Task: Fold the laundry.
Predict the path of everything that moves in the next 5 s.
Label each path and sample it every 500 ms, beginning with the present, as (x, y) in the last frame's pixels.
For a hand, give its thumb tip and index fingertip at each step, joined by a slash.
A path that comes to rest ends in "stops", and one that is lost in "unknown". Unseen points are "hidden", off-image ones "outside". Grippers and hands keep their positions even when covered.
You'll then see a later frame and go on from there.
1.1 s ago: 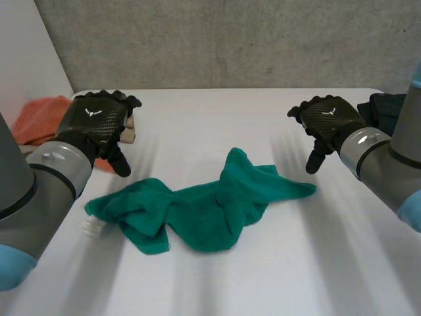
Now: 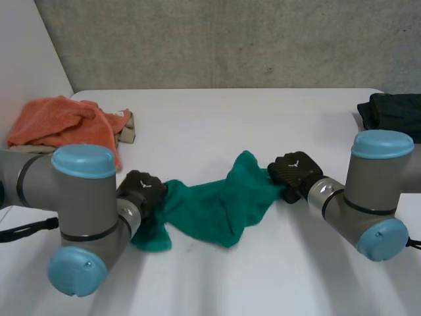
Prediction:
green towel: (201, 204) (220, 191) (231, 183) (230, 184) (227, 181) (227, 176) (243, 20) (236, 160) (241, 163) (237, 152) (235, 77)
left robot hand: (149, 215)/(163, 195) (147, 185)/(159, 163) (144, 180)/(157, 151) (138, 212)/(159, 170) (133, 193)/(151, 159) (140, 160)/(153, 140) outside (137, 155)/(145, 135) (140, 173)/(152, 153) (112, 137)/(121, 119) outside
right robot hand: (287, 199)/(272, 178) (313, 172)/(301, 154) (328, 168)/(315, 147) (330, 201)/(310, 168) (324, 188)/(306, 159) (318, 165)/(303, 147) outside (326, 164)/(313, 147) (332, 183)/(320, 168) (380, 155)/(367, 138) outside

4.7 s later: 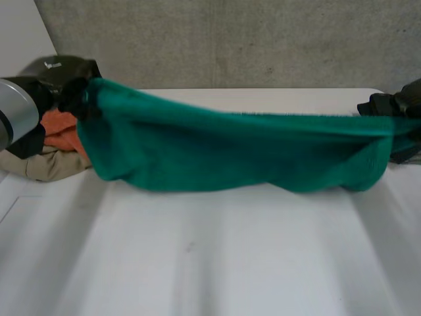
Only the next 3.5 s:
green towel: (234, 145) (236, 32) (227, 117) (236, 159) (234, 193) (239, 158) (230, 78) (233, 180)
left robot hand: (89, 116)/(96, 97) outside (120, 136)/(128, 120) (118, 165)/(127, 151) (92, 214)/(108, 196) (96, 149)/(110, 130) (91, 77)/(101, 64) (83, 217)/(100, 199)
right robot hand: (410, 136)/(397, 118) outside (338, 154)/(326, 137) (333, 194)/(326, 174) (376, 228)/(356, 206) (401, 135)/(385, 115) (382, 80)/(371, 62) (397, 216)/(373, 199)

